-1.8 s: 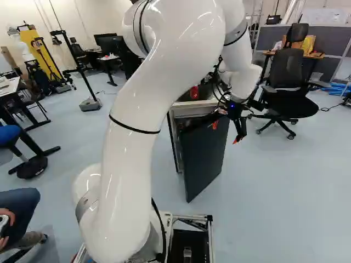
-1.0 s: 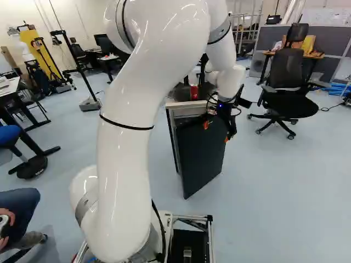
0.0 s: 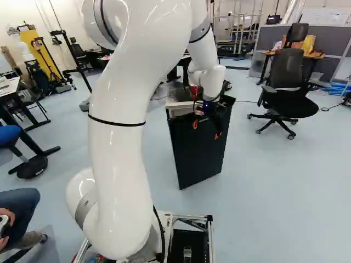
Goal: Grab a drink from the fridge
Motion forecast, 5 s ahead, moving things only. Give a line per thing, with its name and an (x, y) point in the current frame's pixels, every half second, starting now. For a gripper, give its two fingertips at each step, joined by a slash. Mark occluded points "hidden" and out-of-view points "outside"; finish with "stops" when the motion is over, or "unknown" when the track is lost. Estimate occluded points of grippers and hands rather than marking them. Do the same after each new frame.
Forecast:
black mini fridge door: (200, 145) (200, 144) (199, 143) (199, 142) (199, 141) stops
robot gripper: (195, 129)/(216, 139) (191, 127)/(212, 136) (188, 126)/(209, 134) (185, 124)/(206, 131) (182, 123)/(203, 128) (180, 121)/(201, 125) (178, 119)/(199, 123) (178, 117)/(200, 120) (178, 117)/(200, 120) (177, 118)/(200, 121) (178, 114)/(201, 118)

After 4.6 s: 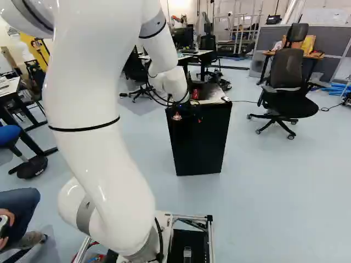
robot gripper: (177, 118)/(200, 122) (179, 112)/(202, 116) (184, 102)/(206, 105) (187, 94)/(209, 97) (188, 92)/(208, 95) (187, 93)/(206, 96) (186, 94)/(205, 96) (185, 93)/(205, 95) (185, 92)/(205, 94) stops

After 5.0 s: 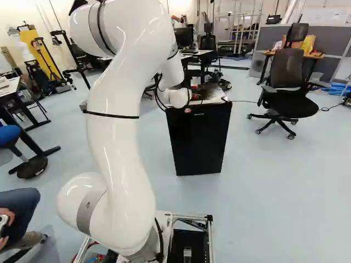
red drink can: (194, 92) (194, 92) (194, 92) (194, 91) (194, 90) (194, 89) (189, 90) (185, 90) (177, 95) (169, 104) (163, 113)
robot gripper: (186, 90)/(205, 91) (186, 90)/(203, 92) (188, 90)/(202, 92) (189, 90)/(200, 92) (189, 90)/(199, 91) (189, 88)/(199, 89) (185, 89)/(195, 90) (180, 90)/(191, 91) (172, 95)/(183, 96) (164, 104)/(176, 105) (157, 112)/(171, 115)

